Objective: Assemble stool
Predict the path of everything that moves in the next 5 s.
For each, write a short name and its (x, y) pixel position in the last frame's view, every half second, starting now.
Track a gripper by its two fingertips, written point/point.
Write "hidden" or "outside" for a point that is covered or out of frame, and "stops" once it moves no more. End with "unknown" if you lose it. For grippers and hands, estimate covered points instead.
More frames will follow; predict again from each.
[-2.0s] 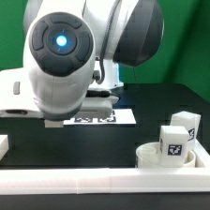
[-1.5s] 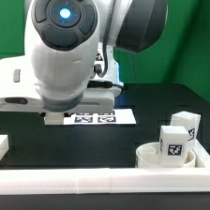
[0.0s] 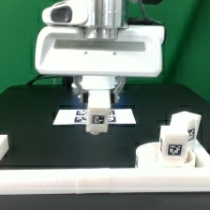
white stool leg: (98, 112) (99, 121) (120, 115) (141, 108) (146, 114) (153, 117) (154, 120) (150, 127) (146, 130) (144, 129) (141, 129)
white stool leg: (184, 134) (184, 134) (184, 134) (184, 134) (184, 134) (184, 134) (184, 134) (182, 133) (177, 133) stops
round white stool seat: (166, 159) (166, 159) (166, 159) (166, 159) (166, 159) (166, 159) (166, 159) (164, 159) (161, 159) stops
gripper: (90, 101)/(110, 101) (90, 105)/(111, 107) (124, 93)/(145, 94) (130, 93)/(151, 93) (137, 100)/(157, 100) (143, 102)/(162, 101) (144, 104)/(163, 104) (141, 113)/(161, 113) (137, 114)/(156, 114) (127, 114)/(162, 115) (123, 104)/(160, 105)

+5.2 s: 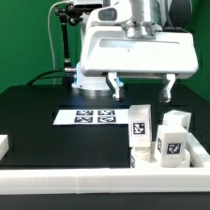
white stool leg: (140, 129) (140, 129) (140, 129) (140, 129) (140, 129) (140, 129) (140, 129) (140, 129) (142, 130) (143, 130) (145, 130)
white stool leg: (176, 132) (176, 132) (176, 132) (176, 132) (176, 132) (176, 132) (176, 132) (176, 132) (178, 133) (180, 134) (182, 134)
gripper: (124, 100)/(161, 101) (124, 101)/(161, 101) (132, 98)/(170, 95) (125, 100)/(163, 96) (124, 102)/(161, 98) (118, 106)/(155, 102) (117, 114)/(155, 110) (126, 117)/(154, 115) (130, 117)/(150, 115) (133, 117)/(150, 117) (135, 116)/(149, 118)

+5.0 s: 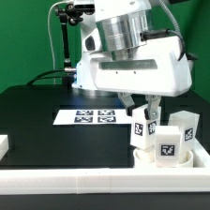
white stool leg: (145, 130) (148, 130) (152, 129) (156, 127) (160, 126) (158, 128) (157, 129) (155, 130) stops
white stool leg: (168, 147) (164, 147) (162, 146) (159, 145) (157, 145) (159, 145) (161, 146) stops
white stool leg: (182, 134) (185, 134) (187, 135) (190, 136) (191, 137) (191, 137) (190, 136) (189, 136) stops
gripper: (135, 116)/(149, 118) (140, 115)/(148, 119) (152, 114)/(155, 119) (157, 113)/(152, 120) (159, 109)/(151, 118) (163, 108)/(152, 120) (167, 107)/(154, 124) (162, 100)/(152, 117) (157, 98)/(159, 114) (153, 96)/(173, 107) (149, 102)/(185, 104)

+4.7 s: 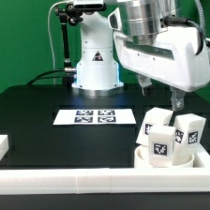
white stool leg: (154, 130) (154, 130) (154, 130) (154, 130) (154, 130) (154, 130) (150, 131) (153, 131) (154, 131) (161, 131) (169, 130)
white stool leg: (161, 147) (161, 147) (161, 147) (161, 147) (161, 147) (161, 147) (162, 146) (160, 146) (156, 146) (149, 142) (144, 138)
white stool leg: (188, 136) (188, 136) (188, 136) (188, 136) (188, 136) (188, 136) (185, 135) (190, 138) (193, 140) (191, 144) (185, 147)
gripper: (150, 97)/(175, 106) (149, 102)/(187, 102) (147, 104)/(186, 100) (145, 113)/(176, 105) (141, 117)/(163, 107) (145, 115)/(156, 110) (139, 115)/(154, 111) (141, 114)/(160, 113) (143, 113)/(163, 113) (156, 110)/(173, 113) (172, 110)/(185, 113)

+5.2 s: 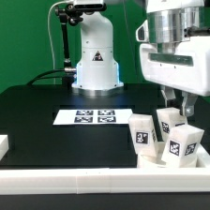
white stool leg: (172, 130) (180, 128) (180, 129) stops
white stool leg: (143, 137) (146, 132) (146, 130) stops
white stool leg: (182, 147) (177, 145) (168, 144) stops
gripper: (175, 109)/(185, 114) (189, 110)/(194, 114) (190, 110)/(189, 114) (192, 104)/(193, 113) (191, 101)/(200, 108) (180, 98)/(208, 103) (176, 99)/outside (174, 102)/outside (171, 105)/(208, 101) (175, 106)/(200, 101) (178, 111)/(190, 104)

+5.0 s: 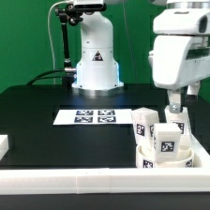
white stool leg: (179, 129) (179, 129) (178, 129) (176, 129) (176, 129) (177, 130) (178, 130) (180, 131) (183, 131) (186, 133) (189, 135)
white stool leg: (146, 130) (146, 130) (145, 130) (143, 130) (143, 129) (143, 129) (144, 129) (145, 129) (145, 129) (148, 129) (150, 129)
white stool leg: (166, 144) (166, 144) (166, 144) (161, 143) (155, 143) (152, 143) (154, 143) (155, 143) (157, 143) stops
round white stool seat: (165, 156) (165, 156) (164, 156) (162, 156) (159, 155) (157, 155) (160, 156) (160, 156) (161, 156) (163, 156) (164, 156)
gripper: (178, 111)/(190, 104) (178, 116)/(188, 109) (179, 116)/(184, 112) (173, 116)/(183, 113) (171, 116)/(187, 114) (170, 115)/(189, 115) (170, 115)/(190, 116) (172, 115)/(189, 118) (175, 114)/(189, 119) (182, 115)/(188, 120) (187, 115)/(190, 122)

